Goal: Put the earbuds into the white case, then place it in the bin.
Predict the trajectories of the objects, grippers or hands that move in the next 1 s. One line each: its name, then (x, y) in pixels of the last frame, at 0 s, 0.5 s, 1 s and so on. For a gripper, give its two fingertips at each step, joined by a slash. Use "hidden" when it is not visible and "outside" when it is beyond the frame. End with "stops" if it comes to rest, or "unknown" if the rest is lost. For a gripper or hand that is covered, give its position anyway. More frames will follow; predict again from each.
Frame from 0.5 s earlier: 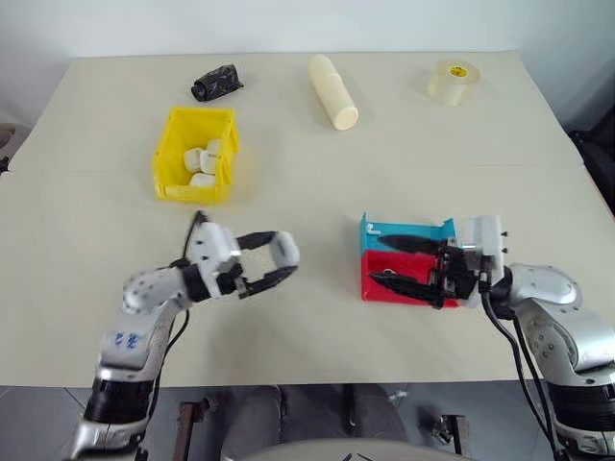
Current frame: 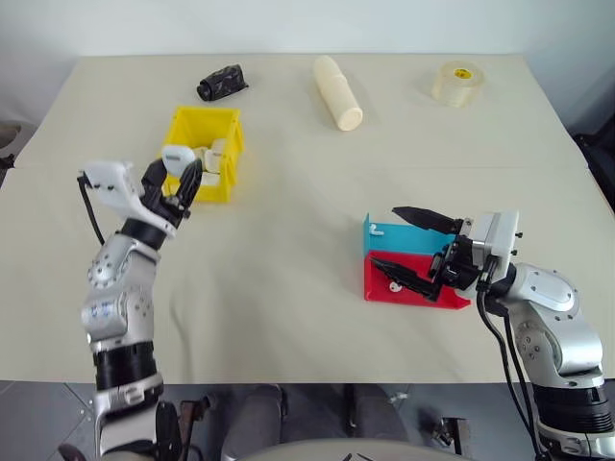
white earbud case: (179, 160) (187, 153) (197, 165)
left gripper: (162, 158)/(199, 158) (173, 156)/(209, 169) (186, 177)/(221, 202)
right gripper: (392, 209)/(370, 258) (394, 216)/(372, 263) (396, 224)/(375, 271)

